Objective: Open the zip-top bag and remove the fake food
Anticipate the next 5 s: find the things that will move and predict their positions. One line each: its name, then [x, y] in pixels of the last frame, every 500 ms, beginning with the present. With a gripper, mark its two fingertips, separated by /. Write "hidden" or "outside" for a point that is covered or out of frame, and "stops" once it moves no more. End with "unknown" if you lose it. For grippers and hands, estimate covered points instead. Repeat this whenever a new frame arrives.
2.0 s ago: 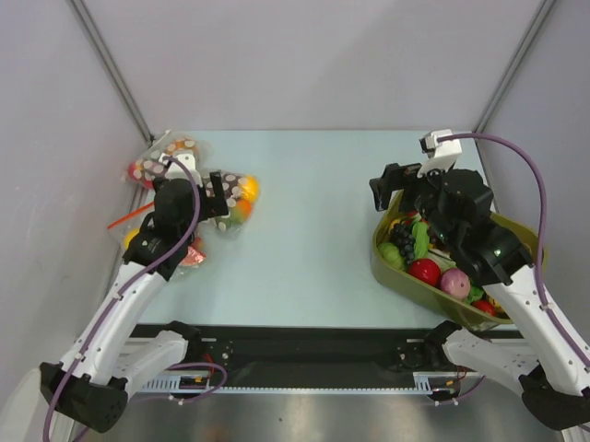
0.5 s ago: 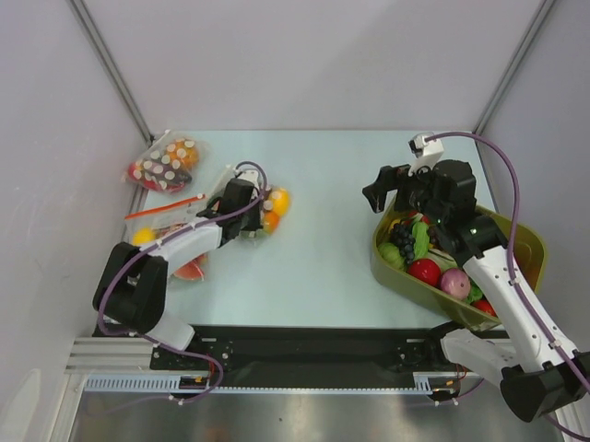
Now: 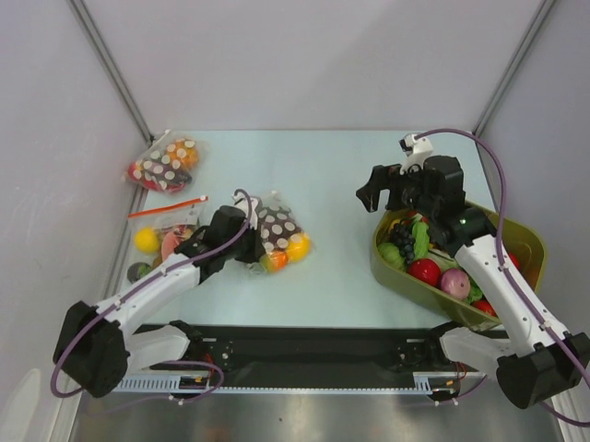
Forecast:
polka-dot zip-top bag: [274, 234] [270, 243] [268, 249] [268, 249] [268, 250] [273, 251] [281, 247] [283, 256] [279, 254] [279, 256] [279, 259]
dark green toy cucumber: hidden hidden [261, 226] [261, 226] [261, 229] [271, 231] [291, 228] [292, 235] [289, 236] [289, 239] [289, 244]
robot's left gripper: [265, 251]/[265, 251] [269, 251]/[289, 258] [261, 191]/[284, 195] [255, 210]/[276, 212] [263, 222]/[271, 223] [270, 212]/[270, 212] [289, 217]/[289, 217] [288, 223]/[288, 223] [285, 229]/[285, 229] [286, 230]/[286, 230] [286, 214]/[302, 228]
robot's right gripper: [358, 192]/[387, 185] [353, 194]/[382, 187] [351, 198]/[379, 189] [350, 204]/[376, 195] [350, 207]/[376, 198] [341, 213]/[365, 201] [316, 213]/[330, 197] [317, 222]/[325, 211] [313, 226]/[320, 216] [309, 223]/[310, 218] [306, 231]/[306, 231]

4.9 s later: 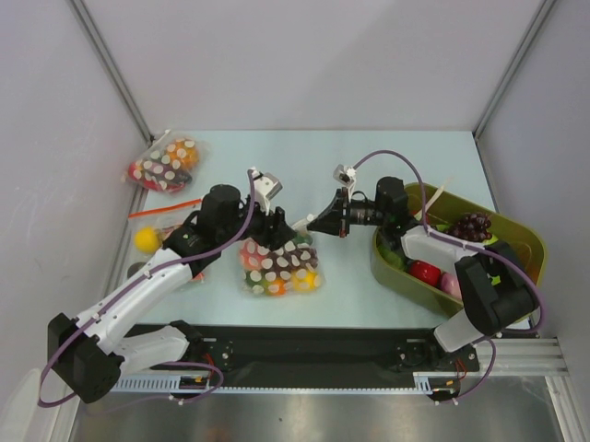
polka-dot zip-top bag: [279, 259] [280, 261] [280, 264] [280, 265] [280, 267] [286, 266] [294, 261] [299, 252] [305, 233] [309, 220] [312, 223]
dark green toy cucumber: [289, 243] [289, 247] [289, 250] [289, 252] [289, 254] [296, 256] [303, 256] [308, 251] [312, 231] [315, 214] [317, 212]
robot's left gripper: [282, 221]/[297, 233] [300, 210]/[314, 224] [307, 220]/[317, 235] [312, 225]/[317, 234] [315, 231]/[315, 231] [313, 233]/[313, 233] [304, 235]/[304, 235] [291, 231]/[291, 231] [280, 231]/[280, 231] [276, 230]/[276, 230] [289, 235]/[289, 235]
robot's right gripper: [307, 226]/[307, 226] [307, 234]/[307, 234] [308, 235]/[308, 235] [308, 236]/[308, 236] [310, 237]/[310, 237] [316, 235]/[316, 235] [327, 227]/[327, 227] [328, 214]/[328, 214] [331, 187]/[331, 187] [329, 170]/[329, 170] [334, 168]/[344, 164]

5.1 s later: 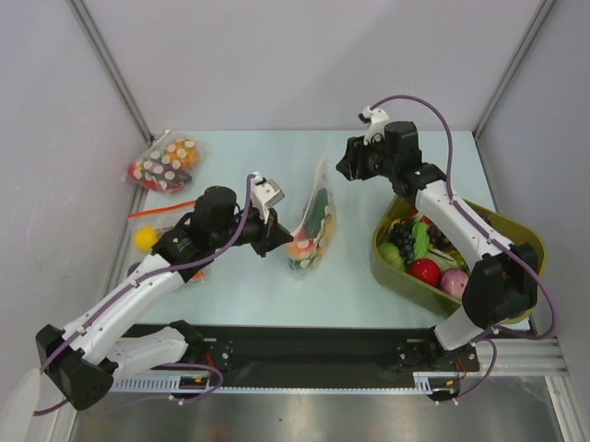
polka-dot zip-top bag: [313, 223] [312, 229] [312, 233] [314, 234] [317, 236] [321, 239] [323, 239] [323, 239] [323, 240] [323, 240] [317, 236]
dark green toy cucumber: [317, 212] [310, 218] [305, 223] [305, 225] [307, 226] [309, 227] [311, 227] stops
robot's left gripper: [293, 237]/[293, 237] [302, 241]/[302, 241] [301, 240]/[301, 240] [301, 241]/[301, 241] [255, 209]/[275, 214] [259, 209]/[279, 208] [267, 210]/[285, 208] [273, 209]/[290, 207] [283, 211]/[293, 209] [292, 215]/[292, 215] [284, 215]/[284, 215]
robot's right gripper: [337, 167]/[350, 162] [321, 180]/[336, 174] [302, 207]/[314, 201] [299, 217]/[299, 217] [303, 220]/[303, 220] [307, 223]/[307, 223] [309, 224]/[309, 224] [309, 227]/[309, 227] [309, 228]/[309, 228] [310, 229]/[310, 229] [325, 215]/[326, 214]

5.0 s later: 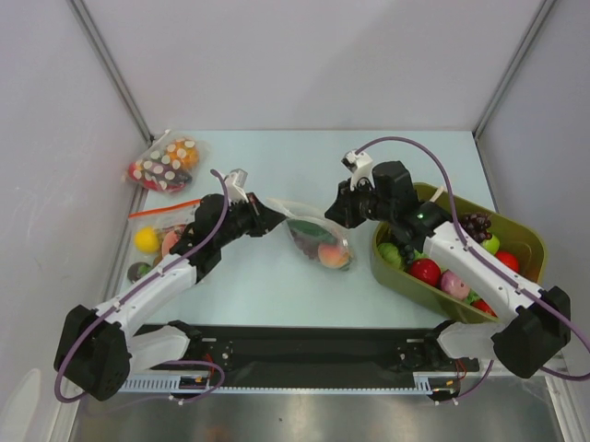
polka-dot zip-top bag: [316, 236] [306, 252] [291, 276] [289, 278] [289, 278] [290, 277] [295, 265] [302, 248] stops
dark green toy cucumber: [312, 231] [296, 253] [274, 282] [272, 285] [272, 285] [273, 283] [274, 279] hidden hidden [291, 237] [291, 238]
robot's left gripper: [284, 215]/[284, 215] [287, 208]/[287, 208] [280, 207]/[280, 207] [247, 216]/[247, 216] [242, 217]/[242, 217] [241, 217]/[241, 217] [236, 218]/[242, 217] [250, 223]/[262, 225] [258, 226]/[269, 227] stops
robot's right gripper: [326, 214]/[327, 213] [330, 211]/[334, 210] [299, 235]/[306, 227] [270, 311]/[278, 295] [257, 319]/[264, 302] [266, 312]/[272, 298] [277, 284]/[277, 284] [283, 244]/[283, 244] stops

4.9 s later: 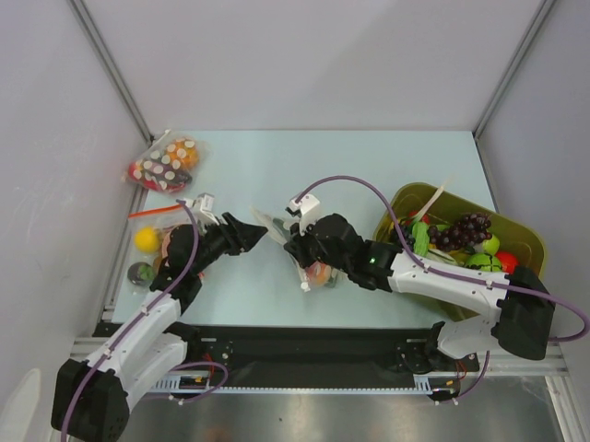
polka-dot zip-top bag: [303, 251] [303, 253] [303, 255] [299, 252] [292, 239] [305, 248] [306, 247] [304, 248] [304, 249] [305, 247] [306, 244]
dark green toy cucumber: [291, 238] [291, 239] [292, 240] [292, 239] [291, 232] [311, 239] [311, 241] [309, 245] [310, 245] [314, 242] [310, 236]
robot's left gripper: [255, 229]/[266, 228] [259, 226]/[269, 224] [270, 225]/[270, 225] [271, 228]/[271, 228] [274, 209]/[274, 209] [279, 226]/[279, 226] [283, 224]/[283, 224] [283, 227]/[283, 227] stops
robot's right gripper: [285, 246]/[285, 246] [283, 249]/[283, 249] [281, 250]/[284, 247] [282, 242]/[282, 242] [305, 204]/[305, 204] [323, 217]/[323, 217] [319, 205]/[330, 197] [295, 238]/[301, 230] [296, 257]/[305, 248] [303, 250]/[318, 236] [307, 250]/[321, 236]

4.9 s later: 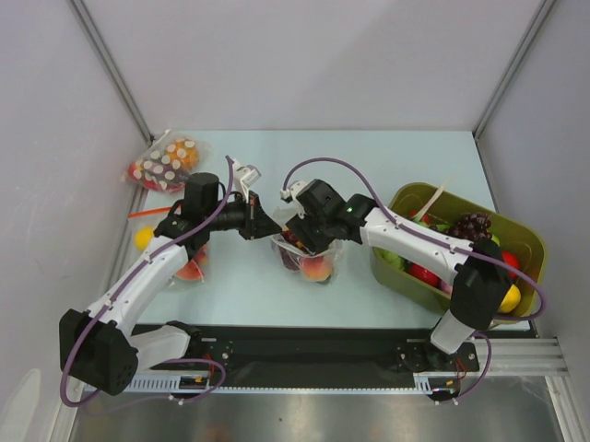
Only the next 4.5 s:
dark green toy cucumber: [311, 237] [305, 234] [304, 221] [341, 231] [421, 206] [415, 204] [413, 214] [411, 220] hidden [411, 220]
robot's left gripper: [282, 229]/[282, 229] [281, 229]/[281, 229] [278, 226]/[278, 226] [271, 221]/[271, 221] stops
robot's right gripper: [307, 248]/[322, 233] [308, 250]/[317, 241] [308, 235]/[319, 226] [352, 251]/[363, 243] [416, 222]/[430, 224] [409, 216]/[422, 218] [404, 221]/[430, 225] [411, 197]/[441, 199] [317, 221]/[332, 212] [284, 235]/[295, 226]

